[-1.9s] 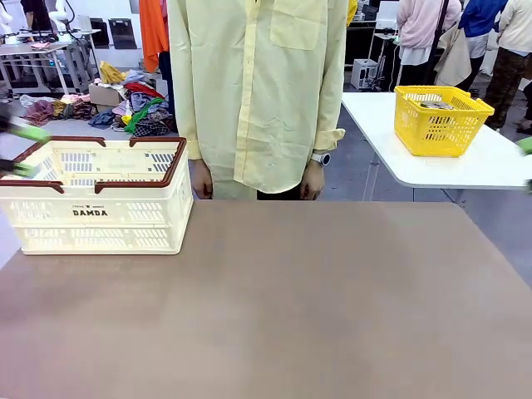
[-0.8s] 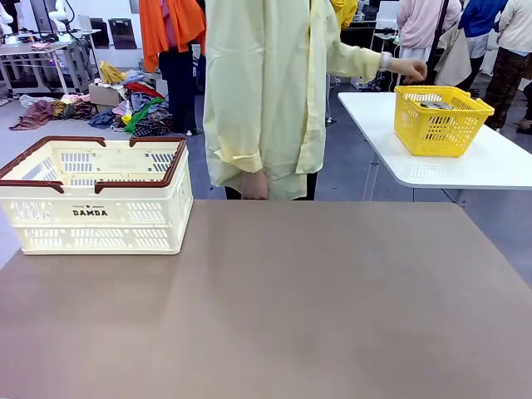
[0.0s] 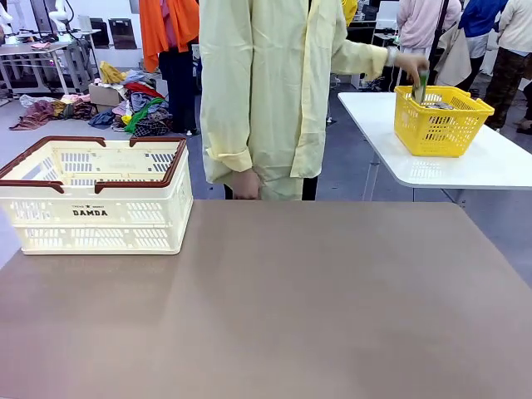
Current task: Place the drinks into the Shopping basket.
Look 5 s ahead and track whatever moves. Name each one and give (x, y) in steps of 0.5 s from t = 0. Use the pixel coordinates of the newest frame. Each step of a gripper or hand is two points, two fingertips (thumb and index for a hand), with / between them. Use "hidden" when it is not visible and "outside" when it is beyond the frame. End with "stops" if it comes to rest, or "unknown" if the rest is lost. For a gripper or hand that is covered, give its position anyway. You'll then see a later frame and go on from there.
green drink can: (420, 86) (403, 88) (308, 197) (243, 271) (231, 283) stops
hand on the left: (258, 197)/(253, 201) (239, 198)/(232, 202) outside outside outside (223, 195)/(219, 197) (225, 198)/(221, 201) (228, 193)/(225, 196) (215, 189)/(211, 193) (216, 188)/(211, 192) (222, 191)/(217, 195)
hand on the right: (417, 85)/(427, 73) (393, 80)/(411, 70) (300, 175)/(315, 189) (237, 240)/(256, 269) (265, 226)/(284, 247) (324, 193)/(330, 197) (327, 199)/(333, 202) (328, 197)/(333, 200) (316, 189)/(321, 193) (313, 190)/(318, 194) (321, 195)/(326, 198)
robot's left gripper: outside outside outside outside outside outside (164, 144)/(132, 174) (226, 198)/(190, 217) (232, 199)/(194, 215) (227, 231)/(184, 244) (243, 254)/(198, 263)

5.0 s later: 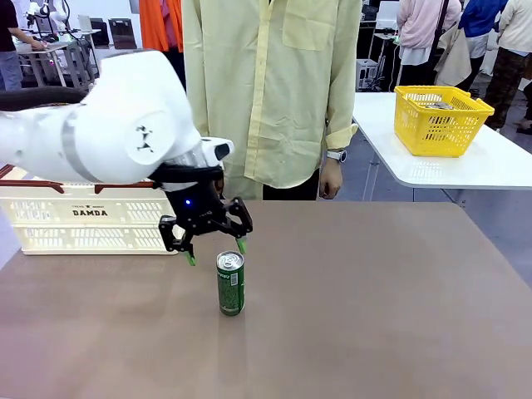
green drink can: (231, 283) (231, 283) (231, 283) (232, 283) (228, 267) (228, 267) (228, 266) (228, 265) (231, 275) stops
hand on the left: (222, 191)/(217, 195) outside outside outside outside outside (243, 250)/(203, 257) (241, 253)/(211, 255) (247, 263)/(215, 268) (265, 184)/(253, 194) (226, 176)/(222, 179)
hand on the right: (321, 195)/(326, 198) (313, 195)/(318, 199) (311, 196)/(316, 199) (309, 196)/(314, 199) (309, 196)/(314, 199) (312, 192)/(317, 195) (316, 185)/(320, 188) (314, 187)/(318, 190) (314, 188)/(318, 191) (316, 195)/(320, 198) (315, 196)/(320, 199)
robot's left gripper: (243, 254)/(198, 263) (255, 274)/(210, 277) (256, 286)/(212, 288) (245, 289)/(222, 290) (230, 286)/(229, 286) (234, 279)/(230, 279) (205, 192)/(179, 202) outside outside (8, 140)/outside (54, 134)/(18, 168)

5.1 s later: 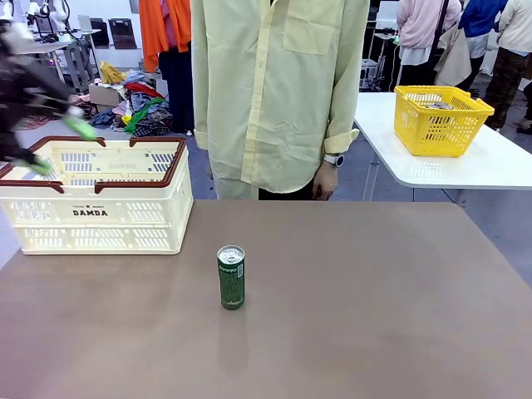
green drink can: (232, 278) (232, 278) (232, 278) (232, 278) (232, 278) (232, 278) (234, 278) (227, 267) (211, 263) stops
hand on the left: (215, 179)/(212, 180) (217, 185)/(213, 187) outside outside outside outside outside outside outside outside (234, 215)/(210, 223)
hand on the right: (314, 196)/(319, 199) (309, 192)/(314, 196) (306, 190)/(311, 194) (304, 190)/(310, 194) (305, 191)/(311, 195) (306, 191)/(312, 195) (306, 191)/(312, 195) (307, 193)/(312, 197) (307, 195)/(312, 199) (308, 194)/(313, 198) (311, 192)/(316, 196)
robot's left gripper: (86, 139)/(47, 171) (223, 192)/(176, 206) (256, 231)/(213, 236) (253, 251)/(210, 256) (259, 281)/(215, 285) (254, 279)/(211, 281) (255, 285)/(219, 286) (241, 287)/(228, 286) (236, 285)/(236, 285) (234, 210)/(215, 213) (53, 166)/(17, 188)

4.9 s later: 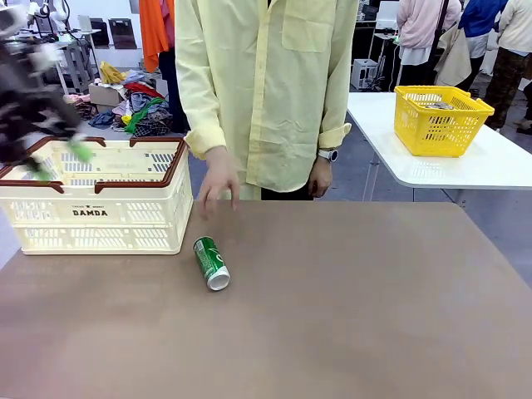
green drink can: (211, 263) (213, 263) (224, 265) (234, 269) stops
hand on the left: (235, 209)/(212, 217) (228, 240)/(202, 250) (236, 249)/(214, 264) (248, 247)/(229, 269) (250, 237)/(227, 253) (259, 177)/(253, 187) (233, 183)/(226, 186) outside outside outside outside
robot's left gripper: (87, 163)/(53, 180) outside outside outside (68, 179)/(30, 209) (65, 177)/(27, 208) (200, 199)/(154, 216) (246, 213)/(201, 218) (247, 214)/(202, 221) (258, 245)/(215, 250) (261, 263)/(218, 267)

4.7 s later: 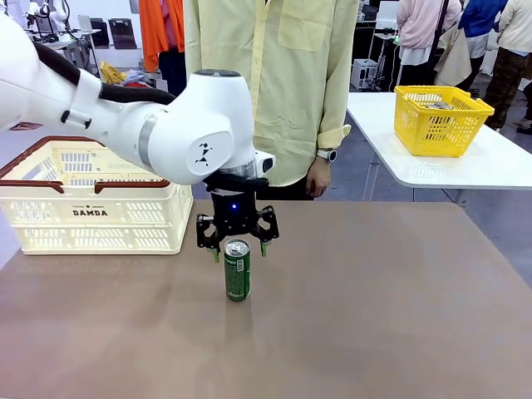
green drink can: (237, 270) (237, 270) (237, 270) (238, 270) (235, 267) (217, 201) (157, 114) (118, 139) (117, 180) (123, 199) (124, 204)
robot's left gripper: (263, 254)/(220, 258) (258, 264)/(215, 268) (259, 267)/(218, 270) (252, 271)/(227, 272) (250, 269)/(225, 270) (239, 203)/(213, 206) (169, 112)/(143, 117) (124, 133)/(100, 140) (129, 180)/(107, 186) (133, 195)/(111, 199) (134, 195)/(110, 199)

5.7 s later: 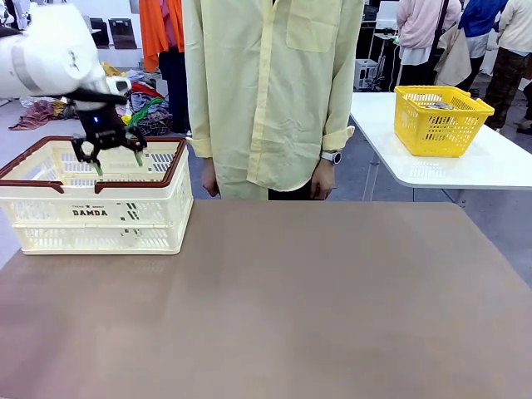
blue and white drink can: (434, 121) (433, 122) (432, 124) (430, 126) (430, 129) (432, 110) (434, 69) (304, 193) (237, 271) (235, 283) (235, 283)
hand on the left: (217, 193)/(213, 196) (241, 195)/(236, 198) (264, 196)/(259, 200) (284, 198)/(278, 201) (285, 197)/(279, 200) (275, 197)/(269, 200) (237, 197)/(232, 200) outside outside outside (217, 177)/(214, 179)
hand on the right: (312, 196)/(317, 199) (350, 170)/(356, 168) (389, 145)/(396, 137) (422, 119)/(430, 109) (436, 97)/(445, 96) (426, 101)/(445, 97) (425, 59)/(451, 53) (297, 167)/(314, 186) (231, 239)/(248, 272) (257, 234)/(275, 261) (331, 193)/(336, 197)
robot's left gripper: (140, 170)/(104, 177) (95, 102)/(61, 121) outside outside outside stops

